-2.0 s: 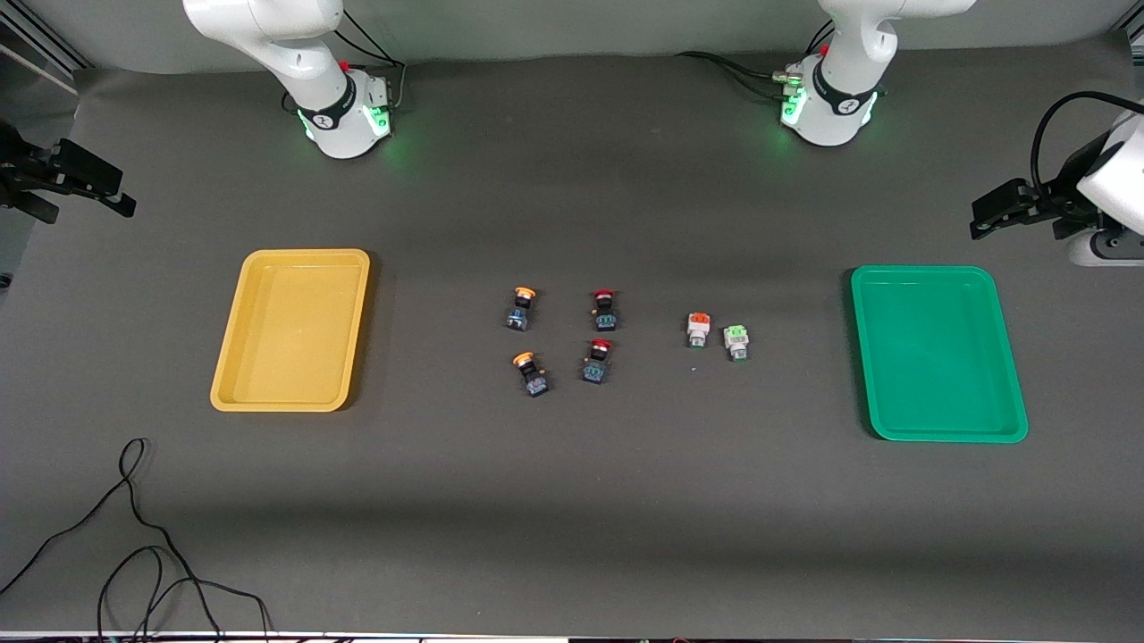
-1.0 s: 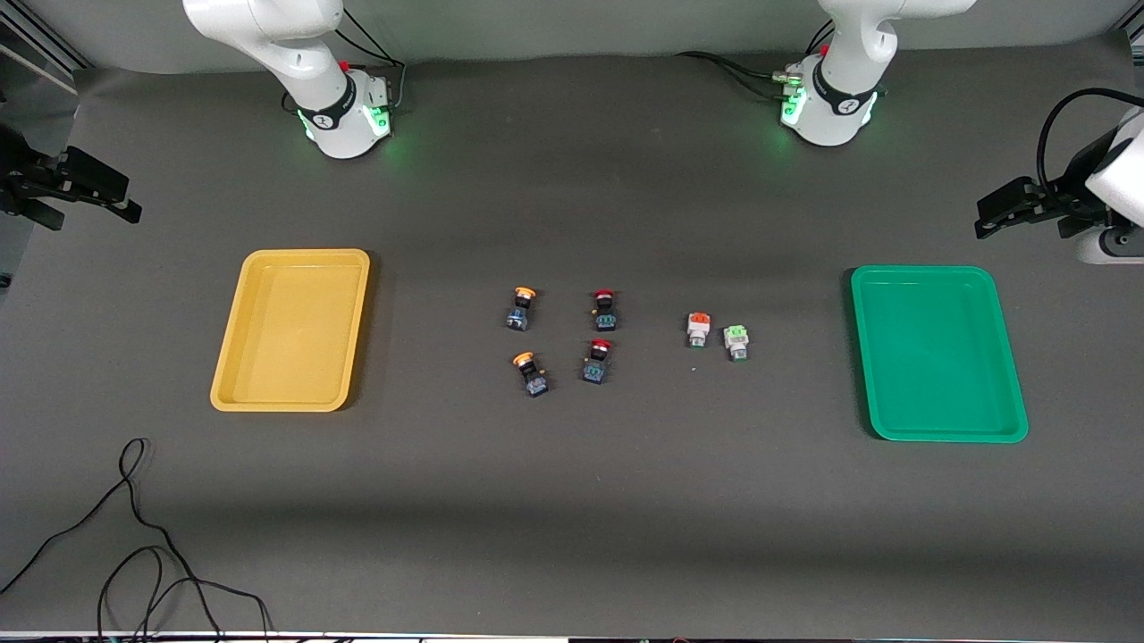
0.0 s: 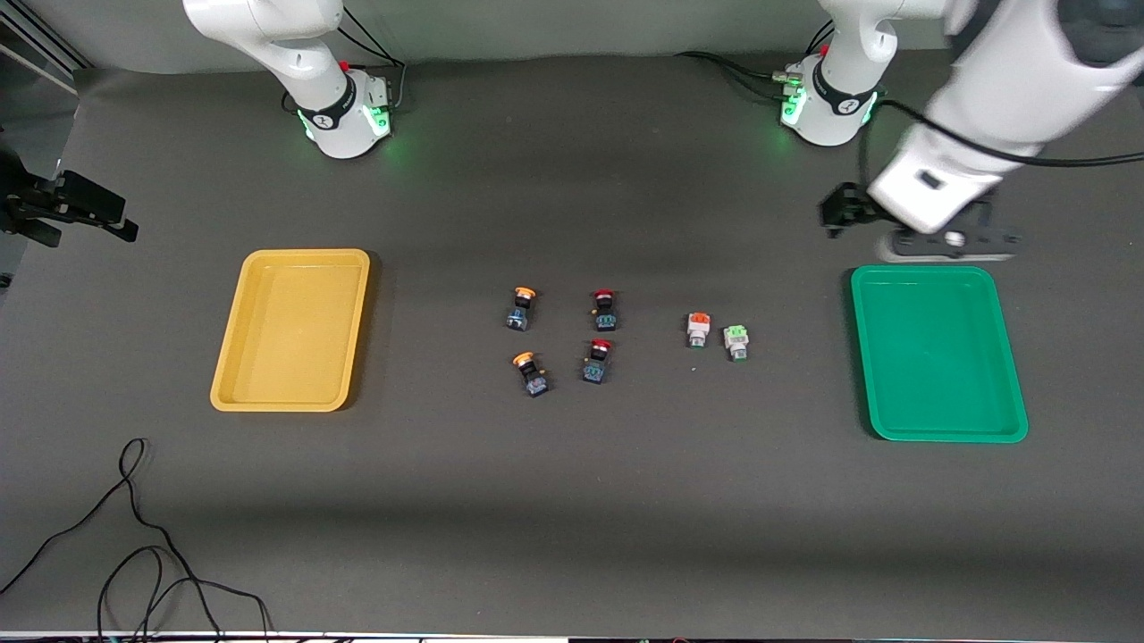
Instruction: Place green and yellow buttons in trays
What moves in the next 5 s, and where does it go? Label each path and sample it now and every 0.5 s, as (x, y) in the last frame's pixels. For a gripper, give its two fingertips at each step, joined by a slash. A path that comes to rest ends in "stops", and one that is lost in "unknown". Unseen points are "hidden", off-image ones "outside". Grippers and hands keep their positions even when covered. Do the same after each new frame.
white button with green top: (737, 341) (737, 341) (737, 341) (737, 341) hidden hidden hidden (919, 332) (943, 351) (914, 348) (908, 348)
yellow-capped black button: (520, 309) (520, 309) (520, 309) (520, 309) (520, 309) (521, 309) (526, 310) (531, 311) (493, 302) (354, 298) (278, 315)
robot's left gripper: (833, 232)/(903, 230) (768, 243)/(831, 241) (742, 288)/(795, 286) (723, 321)/(770, 320) (717, 331)/(761, 330) (727, 341)/(747, 340) (757, 339)/(778, 336) (895, 323)/(920, 320) (932, 347)/(954, 345) (902, 346)/(923, 346) (939, 323)/(996, 323)
robot's right gripper: (62, 241)/(133, 236) (84, 250)/(154, 247) (220, 285)/(286, 290) (373, 336)/(430, 347) (461, 323)/(512, 333) (488, 315)/(535, 323) (494, 323)/(537, 331) (511, 326)/(530, 332) (474, 322)/(490, 327) (346, 319)/(364, 320) (267, 336)/(284, 334)

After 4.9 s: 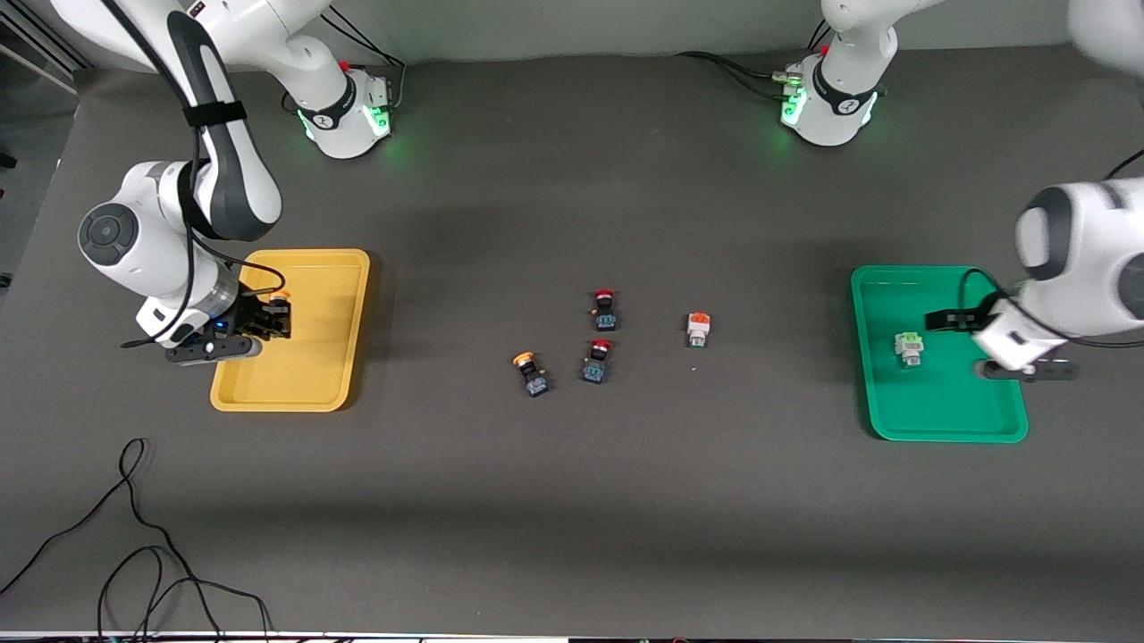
white button with orange top: (699, 329) (699, 329) hidden hidden hidden hidden hidden (1030, 341) (986, 346) (973, 347) (972, 347)
yellow-capped black button: (275, 314) (297, 316) (324, 334) (324, 334) (324, 334) (324, 334) (324, 334) (324, 334) (324, 334) hidden hidden
yellow-capped black button: (531, 373) (531, 373) (531, 373) (531, 373) (531, 373) hidden hidden hidden (511, 370) (396, 364) (323, 360)
robot's left gripper: (931, 326)/(985, 326) (834, 323)/(892, 320) (681, 318)/(731, 316) (683, 334)/(728, 333) (675, 322)/(707, 320) (713, 334)/(733, 331) (859, 322)/(883, 317) (1015, 324)/(1039, 322) (963, 339)/(983, 339) (981, 325)/(1025, 326) (1067, 284)/(1139, 285)
robot's right gripper: (269, 336)/(286, 334) (288, 336)/(304, 334) (292, 337)/(324, 334) (339, 336)/(381, 335) (443, 351)/(489, 358) (493, 387)/(542, 392) (510, 379)/(556, 381) (520, 379)/(545, 381) (503, 382)/(524, 385) (389, 369)/(413, 369) (282, 365)/(304, 361)

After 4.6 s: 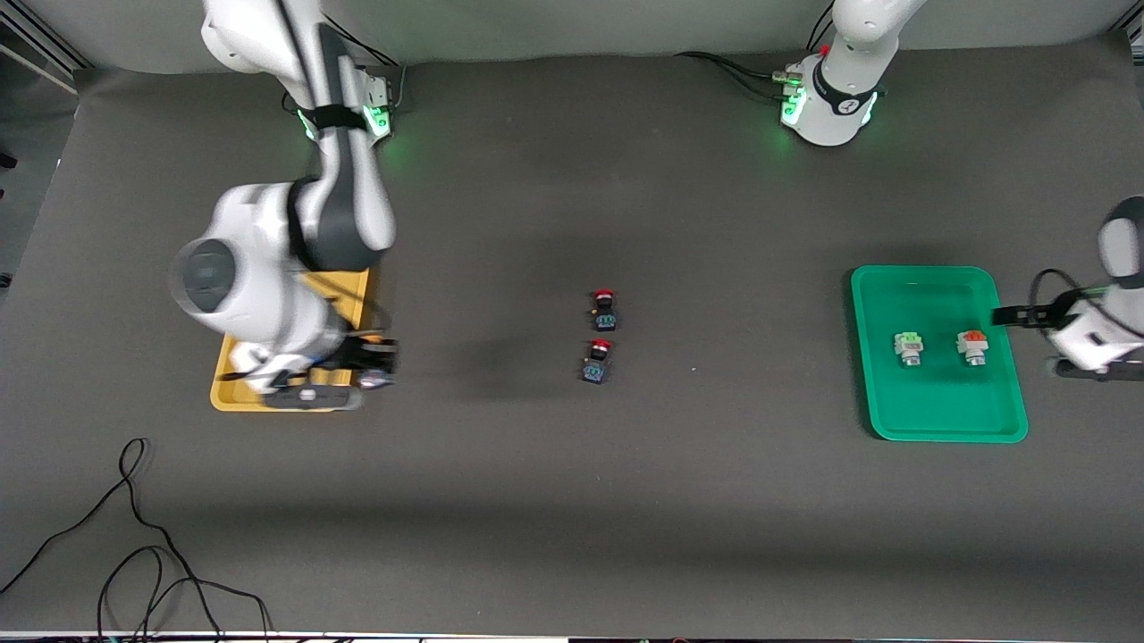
yellow-capped black button: (372, 363) (313, 360) (256, 357) (273, 360) (282, 361) stops
robot's left gripper: (997, 319)/(1050, 321) (1069, 278)/(1142, 279) (1055, 250)/(1130, 253) (1007, 233)/(1085, 240) (973, 231)/(1049, 237) (973, 229)/(1049, 234) (976, 232)/(1054, 236) stops
robot's right gripper: (361, 368)/(385, 367) (274, 365)/(297, 361) (251, 363)/(270, 358) (252, 366)/(285, 357) (239, 362)/(282, 350) (227, 345)/(273, 339) (170, 305)/(226, 306) (112, 247)/(172, 258) (92, 252)/(154, 264) (79, 264)/(148, 271) (74, 256)/(145, 258)

